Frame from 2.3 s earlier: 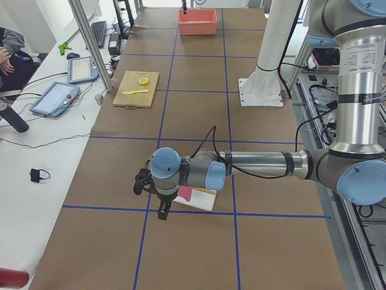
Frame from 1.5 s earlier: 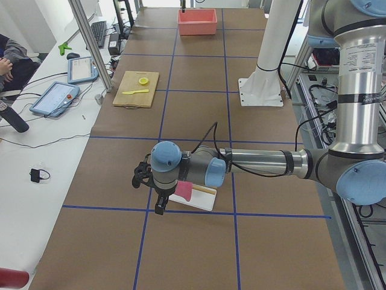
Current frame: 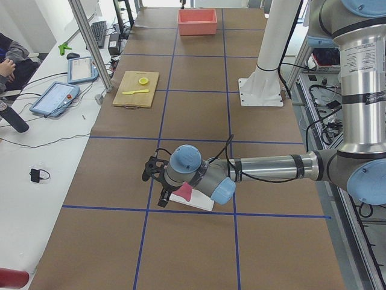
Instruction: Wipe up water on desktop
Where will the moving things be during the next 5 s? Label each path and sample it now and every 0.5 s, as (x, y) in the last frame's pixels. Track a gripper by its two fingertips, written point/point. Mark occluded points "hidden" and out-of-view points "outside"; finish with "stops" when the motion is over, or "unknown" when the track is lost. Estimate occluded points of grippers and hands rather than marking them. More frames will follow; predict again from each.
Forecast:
pink cloth: (180, 189) (180, 189) (180, 189) (179, 189) (179, 188) (178, 187) (167, 176) (154, 161) (149, 135) (151, 112) (157, 93)
robot's left gripper: (162, 201)/(169, 181) (171, 195)/(177, 176) (174, 191)/(179, 176) (175, 186)/(176, 183) (175, 185)/(176, 182) (175, 181)/(175, 181) (170, 175)/(170, 175) (152, 155)/(152, 155) (144, 127)/(144, 126) (147, 105)/(147, 104) (158, 78)/(158, 78)
robot's right gripper: (182, 10)/(181, 5) (183, 11)/(181, 5) (183, 11)/(181, 5) (183, 11)/(181, 5) (183, 11)/(181, 5) (183, 11)/(181, 5) (183, 11)/(181, 5) (182, 11)/(180, 5) (179, 17)/(175, 12) (176, 28)/(171, 23) (175, 45)/(170, 39)

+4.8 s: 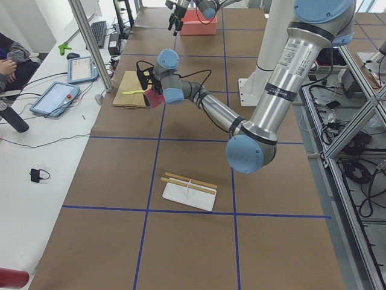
pink cloth: (154, 98) (161, 84) (169, 69) (173, 65) (176, 63) (179, 61) (177, 59) (174, 57) (172, 55) (171, 53) (175, 56)
robot's left gripper: (153, 89)/(153, 89) (164, 67)/(164, 67) (169, 59)/(169, 59) (177, 54)/(177, 54) (181, 52)/(181, 52) (181, 53)/(181, 53) (180, 60)/(178, 53) (166, 88)/(165, 73) (149, 118)/(155, 104) (124, 153)/(137, 141) (127, 198)/(140, 177)
robot's right gripper: (174, 37)/(169, 32) (179, 57)/(173, 50) (186, 66)/(179, 58) (187, 67)/(180, 59) (185, 67)/(180, 60) (182, 64)/(181, 64) (179, 62)/(179, 62) (173, 55)/(173, 55) (165, 46)/(165, 46) (164, 42)/(164, 42) (172, 46)/(171, 46)

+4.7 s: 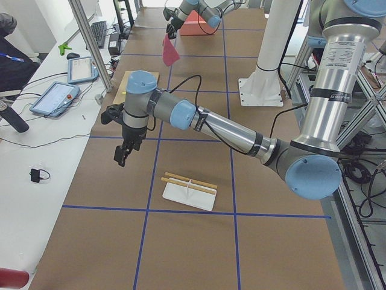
pink cloth: (170, 53) (177, 57) (183, 63) (189, 69) (192, 71) (191, 67) (191, 63) (191, 65) (191, 68) (191, 71) (194, 74)
robot's left gripper: (122, 167)/(136, 152) (129, 207)/(142, 185) (134, 215)/(147, 192) (136, 217)/(148, 194) (138, 217)/(150, 195) stops
robot's right gripper: (165, 43)/(165, 43) (177, 47)/(177, 46) (194, 48)/(194, 48) (200, 65)/(200, 64) (196, 81)/(197, 81) (199, 85)/(199, 85) (198, 65)/(198, 65) (197, 44)/(197, 44) (196, 47)/(196, 46) (198, 68)/(198, 68) (200, 80)/(200, 80)

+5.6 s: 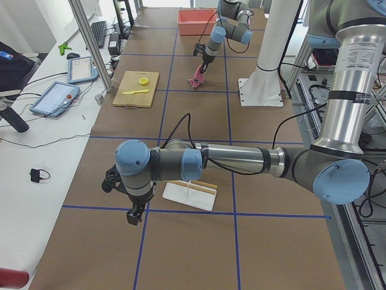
pink cloth: (197, 77) (194, 63) (190, 48) (187, 32) (183, 15) (187, 9) (196, 10) (204, 11) (205, 14) (205, 17) (206, 21)
robot's left gripper: (139, 219)/(151, 196) (139, 219)/(151, 196) (139, 219)/(151, 196) (139, 219)/(151, 196) (139, 219)/(151, 196) (140, 219)/(151, 196) (139, 219)/(151, 196) (139, 219)/(151, 196) (139, 220)/(151, 197) (141, 224)/(153, 201) (148, 230)/(159, 206)
robot's right gripper: (201, 74)/(201, 73) (202, 55)/(202, 54) (198, 45)/(198, 44) (189, 26)/(189, 25) (185, 5)/(185, 4) outside outside (208, 5)/(208, 5) (212, 7)/(210, 5) (207, 6)/(204, 0) (202, 2)/outside

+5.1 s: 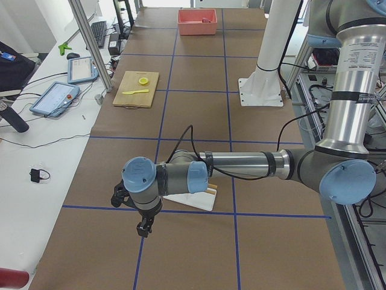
robot's left gripper: (149, 231)/(159, 207) (155, 233)/(164, 209) (159, 234)/(168, 210) (161, 236)/(169, 211) (161, 236)/(169, 212) (161, 236)/(169, 212) (161, 237)/(170, 212) stops
robot's right gripper: (200, 2)/outside (192, 3)/outside stops

